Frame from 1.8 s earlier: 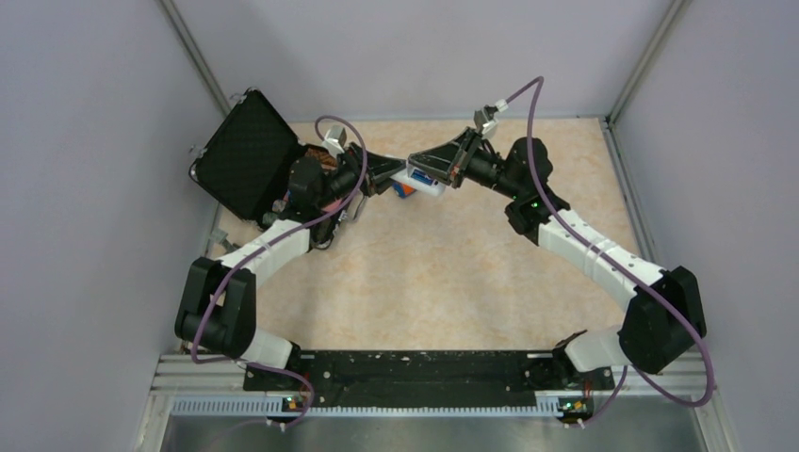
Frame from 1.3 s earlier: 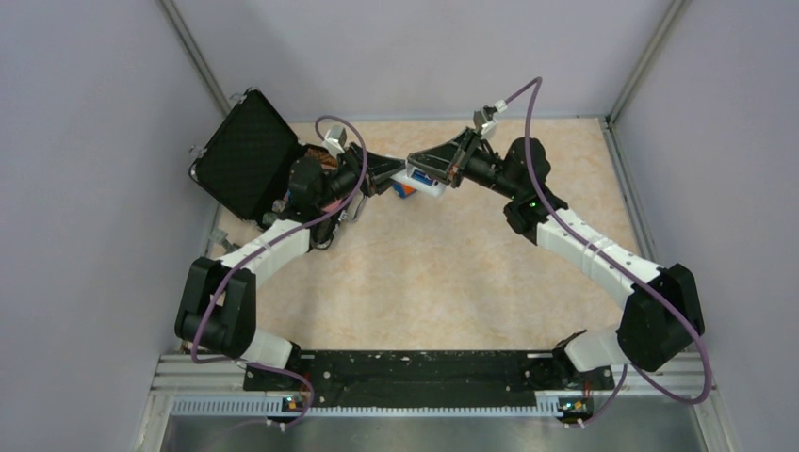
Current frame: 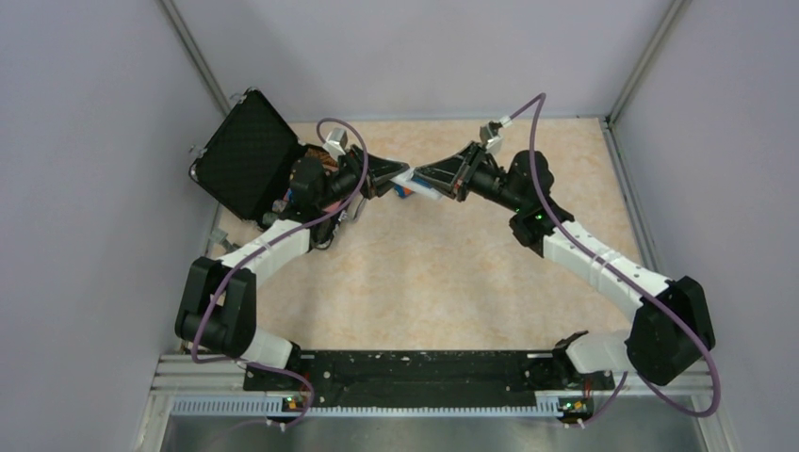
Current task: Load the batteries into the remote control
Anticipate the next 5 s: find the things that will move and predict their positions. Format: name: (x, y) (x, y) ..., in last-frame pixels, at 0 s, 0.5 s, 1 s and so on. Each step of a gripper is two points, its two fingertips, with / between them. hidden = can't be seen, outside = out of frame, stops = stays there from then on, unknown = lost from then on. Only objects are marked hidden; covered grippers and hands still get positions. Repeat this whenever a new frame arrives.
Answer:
white remote control: (416, 185) (415, 186) (413, 187) (415, 184) (416, 183) (416, 182) (415, 181) (414, 181) (413, 183) (413, 193) (400, 217)
white battery cover: (415, 174) (418, 177) (419, 179) (426, 186) (427, 187) (427, 186) (426, 184) (423, 184) (420, 188) (419, 275) (419, 317)
robot's left gripper: (408, 171)/(408, 165) (408, 172)/(408, 167) (407, 175)/(408, 170) (407, 173)/(408, 168) (407, 171)/(407, 166) (407, 171)/(407, 166) (405, 169)/(405, 164) (404, 171)/(405, 165) (405, 173)/(405, 168) (404, 179)/(404, 174) (379, 201)/(382, 197)
robot's right gripper: (415, 171)/(415, 172) (420, 176)/(421, 177) (427, 179)/(427, 180) (434, 188)/(434, 188) (439, 184)/(439, 184) (435, 186)/(435, 186) (433, 184)/(433, 185) (432, 184)/(434, 188) (432, 186)/(435, 191) (434, 191)/(440, 199) (424, 233)/(438, 231)

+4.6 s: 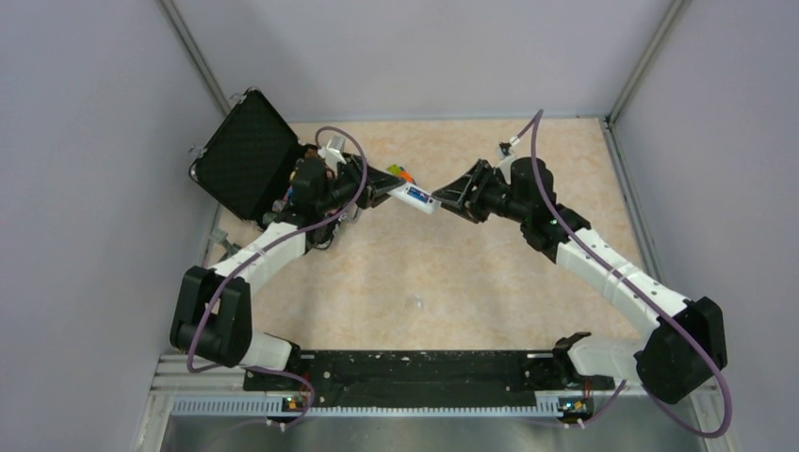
white remote control: (413, 196) (395, 225) (377, 254) (372, 262) (367, 262) (363, 262) (363, 263) (364, 261) (369, 220) (382, 190) (385, 183)
white battery cover: (418, 302) (419, 322) (419, 342) (419, 343) (419, 343) (419, 343) hidden hidden (404, 214) (392, 180) (388, 170)
robot's left gripper: (402, 184)/(403, 180) (372, 210)/(376, 206) (368, 240)/(373, 237) (366, 251)/(370, 247) (359, 254)/(363, 250) (358, 254)/(362, 250) (357, 254)/(361, 250) (358, 255)/(361, 251) (362, 217)/(364, 212) (372, 179)/(373, 174) (375, 173)/(374, 167)
robot's right gripper: (434, 194)/(442, 202) (421, 260)/(436, 255) (421, 335)/(431, 323) (419, 358)/(422, 347) (422, 353)/(423, 344) (422, 353)/(423, 343) (419, 346)/(419, 346) (416, 320)/(416, 320) (406, 221)/(406, 221) (388, 174)/(388, 174) (388, 167)/(388, 167)

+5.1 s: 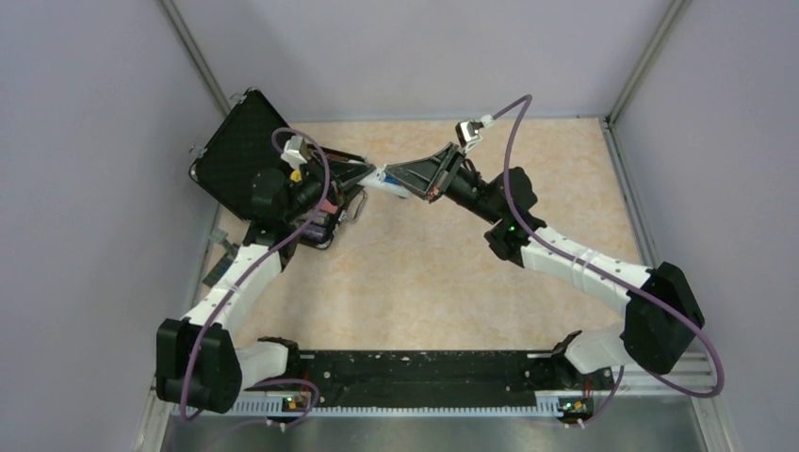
white battery cover: (387, 170) (386, 171) (387, 172) (388, 173) (392, 174) (392, 174) (392, 176) (393, 175) (395, 173) (399, 175) (403, 184)
robot's right gripper: (386, 168)/(386, 168) (384, 169)/(384, 169) (386, 171)/(386, 171) (391, 171)/(391, 171) (400, 171)/(400, 171) (401, 172)/(401, 172) (403, 175)/(403, 175) (401, 175)/(401, 175) (402, 184)/(402, 185) (403, 193)/(404, 195) (409, 191)/(418, 199)

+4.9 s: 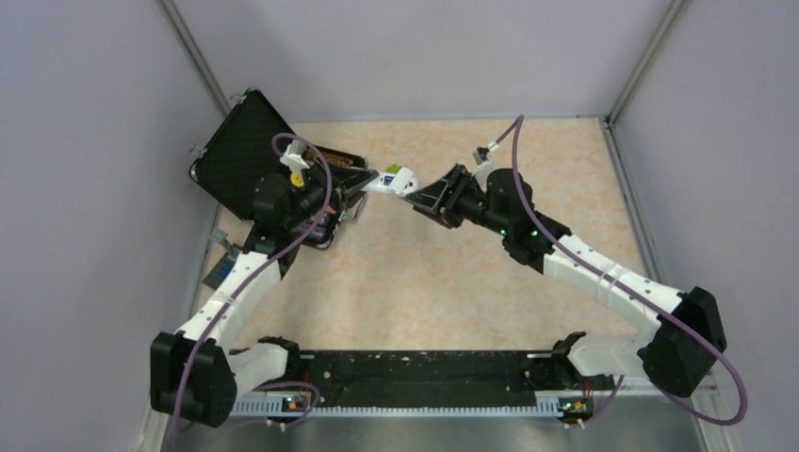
white remote control: (391, 184) (397, 202) (401, 212) (404, 217) (404, 217) (402, 229) (394, 253) (394, 275) (392, 279) stops
white battery cover: (402, 181) (407, 201) (410, 213) (415, 220) (419, 225) (422, 248) (430, 288) (433, 308) stops
robot's left gripper: (377, 177)/(377, 172) (386, 194)/(387, 188) (395, 205)/(395, 200) (397, 204)/(397, 199) (397, 204)/(397, 199) (398, 212)/(399, 207) (391, 236)/(394, 231) (390, 267)/(393, 263) (381, 275)/(388, 268) (358, 275)/(374, 258) (329, 288)/(347, 267)
robot's right gripper: (407, 196)/(414, 204) (414, 190)/(434, 196) (408, 201)/(428, 204) (408, 210)/(419, 211) (413, 209)/(421, 210) (417, 203)/(418, 203) (423, 224)/(435, 225) (444, 282)/(456, 280) (447, 299)/(454, 295) (446, 298)/(454, 294) (440, 298)/(444, 296)

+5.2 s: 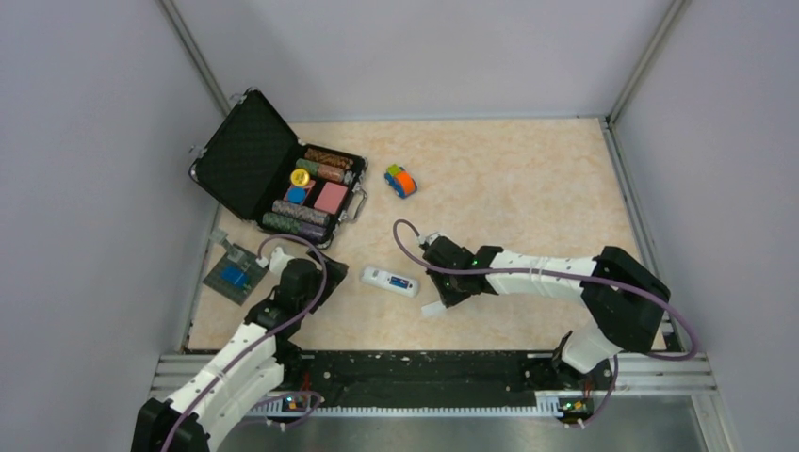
white battery cover: (433, 308) (433, 309) (428, 292) (419, 265) (410, 238) (404, 224) (399, 218) (397, 208) (407, 202) stops
robot's left gripper: (325, 290)/(345, 267) (321, 290)/(342, 267) (331, 271)/(350, 255) (376, 238)/(393, 240) (393, 228)/(400, 233) (396, 230)/(400, 233) (397, 227)/(397, 227) (390, 206)/(390, 206) (403, 202)/(403, 202) (406, 200)/(406, 200) (405, 182)/(412, 221)
robot's right gripper: (444, 301)/(447, 298) (442, 304)/(446, 302) (445, 296)/(445, 296) (422, 241)/(422, 240) (414, 225)/(414, 225) (412, 226)/(413, 226) (402, 225)/(421, 221) (433, 178)/(447, 188) (415, 187)/(420, 205) (416, 193)/(417, 200) (418, 199)/(418, 200)

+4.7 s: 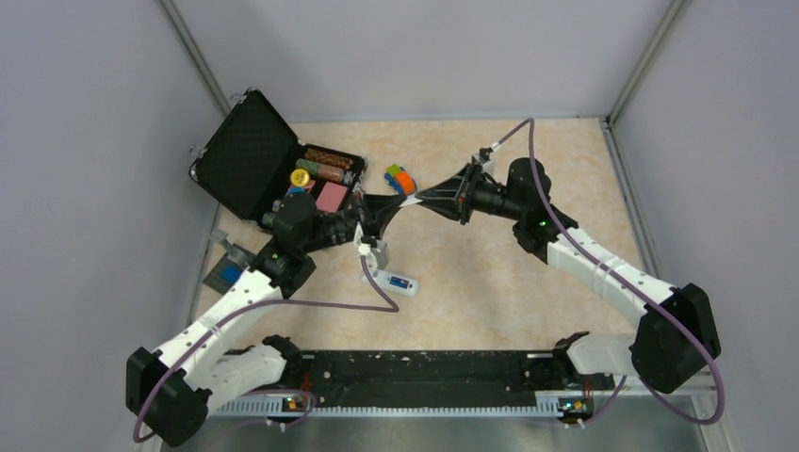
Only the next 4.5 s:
white battery cover: (411, 200) (411, 199) (425, 210) (434, 214) (429, 198) (426, 186) (426, 184) (424, 191) (422, 200) (420, 202)
robot's left gripper: (407, 199)/(407, 199) (404, 190)/(412, 231) (366, 189)/(397, 208) (378, 215)/(400, 209) (406, 190)/(413, 183) (419, 181)/(419, 178) (421, 180)/(421, 180) (417, 181)/(417, 181) (415, 193)/(415, 193) (416, 197)/(416, 197)
robot's right gripper: (416, 196)/(417, 198) (418, 197)/(418, 198) (429, 199)/(430, 200) (443, 210)/(443, 210) (437, 184)/(437, 185) (437, 178)/(437, 179) (434, 179)/(434, 180) (432, 183)/(443, 185) (427, 197)/(430, 197) (426, 201)/(429, 201)

